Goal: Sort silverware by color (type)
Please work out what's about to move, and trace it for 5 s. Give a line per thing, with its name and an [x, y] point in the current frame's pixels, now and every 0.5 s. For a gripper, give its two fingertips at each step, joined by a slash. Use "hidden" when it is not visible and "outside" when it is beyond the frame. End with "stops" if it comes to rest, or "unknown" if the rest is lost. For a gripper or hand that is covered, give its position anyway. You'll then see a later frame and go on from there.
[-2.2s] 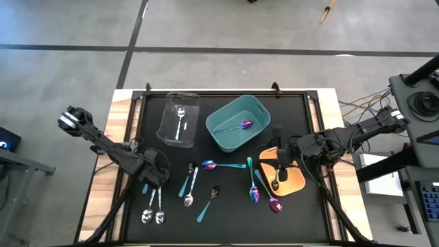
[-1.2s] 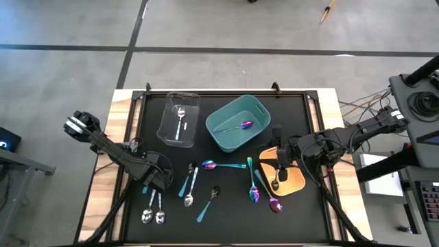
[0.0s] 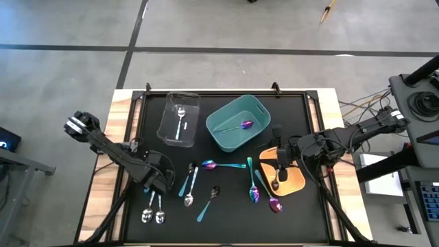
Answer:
dark spoon with blue handle: [152, 176] [171, 165] [186, 154] [191, 150] [193, 149] [195, 148] [196, 148] [212, 150] [225, 159] [221, 164] [220, 164]
left gripper: [150, 178]/[154, 179] [169, 164]/[172, 166] [184, 154]/[187, 156] [189, 151]/[192, 153] [190, 150]/[193, 152] [192, 150]/[195, 152] [187, 147]/[198, 155] [177, 148]/[193, 158] [193, 156]/[196, 170] [210, 162]/[209, 172] [220, 164]/[220, 168]
right gripper: [256, 147]/[258, 161] [255, 147]/[257, 161] [243, 146]/[244, 161] [221, 139]/[218, 153] [209, 136]/[203, 149] [201, 135]/[195, 149] [198, 143]/[195, 146] [212, 146]/[211, 150] [225, 155]/[224, 158] [219, 160]/[219, 163] [219, 159]/[219, 165]

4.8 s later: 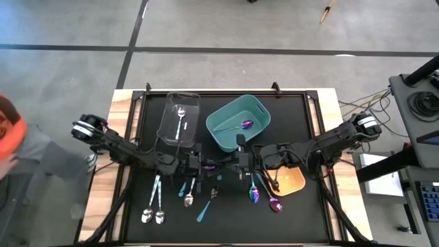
dark spoon with blue handle: [220, 164] [219, 163] [223, 160] [219, 158] [222, 159] [244, 154] [273, 161] [280, 175] stops
left gripper: [219, 163]/[219, 168] [221, 164]/[221, 167] [220, 163]/[220, 165] [219, 161]/[219, 164] [219, 156]/[219, 171] [202, 141]/[205, 157] [190, 129]/[194, 141] stops
right gripper: [219, 160]/[219, 163] [218, 157]/[219, 167] [224, 151]/[224, 166] [217, 153]/[217, 165] [220, 157]/[220, 161] [242, 150]/[242, 154] [270, 157]/[268, 160] [277, 167]/[275, 169] stops

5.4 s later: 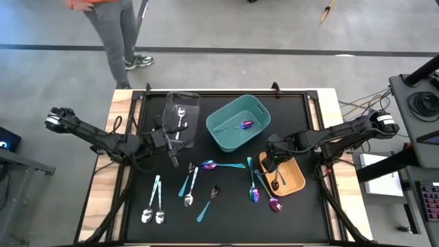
left gripper: [189, 126]/[193, 139] [190, 136]/[193, 147] [191, 144]/[192, 154] [192, 156]/[192, 166] [191, 169]/[189, 179] [184, 178]/[180, 187] [178, 177]/[173, 186] [171, 158]/[172, 168] [167, 138]/[176, 148] [170, 125]/[179, 136] [169, 123]/[178, 134]
right gripper: [280, 166]/[272, 170] [271, 161]/[264, 168] [255, 149]/[251, 160] [237, 135]/[237, 144] [232, 139]/[232, 145] [233, 149]/[233, 155] [233, 157]/[233, 164] [229, 161]/[230, 170] [224, 162]/[226, 173] stops

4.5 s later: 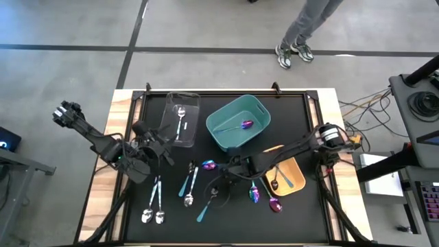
iridescent spoon: [224, 165] [224, 165] [224, 165] [224, 165] [224, 165] [224, 167] [221, 169] [220, 175] stops
left gripper: [170, 125]/[179, 136] [169, 123]/[178, 134] [169, 123]/[178, 134] [169, 123]/[178, 134] [169, 123]/[178, 134] [170, 123]/[179, 134] [174, 133]/[183, 146] [182, 151]/[186, 166] [195, 160]/[193, 175] [214, 164]/[209, 180] [220, 166]/[214, 181]
right gripper: [220, 163]/[223, 174] [221, 162]/[223, 173] [222, 161]/[224, 172] [223, 161]/[224, 172] [224, 164]/[224, 168] [224, 165]/[224, 169] [222, 168]/[222, 171] [221, 174]/[221, 177] stops

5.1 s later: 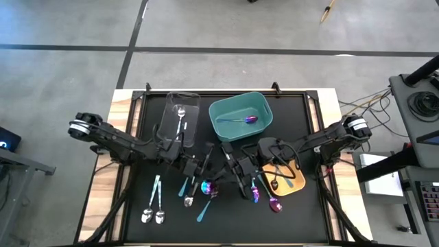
iridescent spoon: [220, 177] [220, 164] [220, 154] [221, 135] [221, 114] [224, 107] [227, 105] [229, 111] [230, 114] [232, 117] [233, 118]
left gripper: [221, 167]/[215, 181] [220, 160]/[219, 165] [218, 151]/[217, 163] [205, 129]/[207, 146] [193, 107]/[198, 126] [190, 92]/[194, 108] [188, 84]/[192, 97] [188, 84]/[192, 97] [189, 85]/[193, 97] [190, 87]/[194, 97] [191, 89]/[195, 99]
right gripper: [219, 176]/[221, 179] [219, 163]/[220, 166] [217, 154]/[218, 157] [217, 128]/[218, 132] [218, 102]/[219, 105] [225, 98]/[227, 100] [229, 99]/[232, 101] [230, 106]/[233, 108] [230, 111]/[233, 113] [231, 115]/[234, 117] [232, 115]/[235, 117]

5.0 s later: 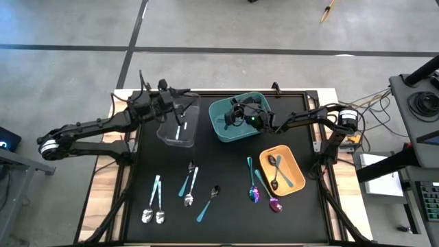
left gripper: [191, 89]/[195, 99] [191, 93]/[196, 102] [191, 93]/[196, 102] [191, 93]/[196, 102] [191, 93]/[196, 102] [191, 93]/[196, 102] [191, 93]/[196, 102] [191, 93]/[196, 102] [191, 93]/[196, 102] [193, 96]/[197, 106] [198, 132]/[197, 141]
right gripper: [232, 115]/[235, 117] [232, 115]/[235, 117] [232, 115]/[235, 117] [231, 115]/[236, 118] [230, 113]/[239, 120] [230, 113]/[239, 120] [232, 110]/[241, 119] [233, 107]/[241, 116] [233, 103]/[241, 113] [229, 103]/[234, 114] [221, 116]/[223, 129]

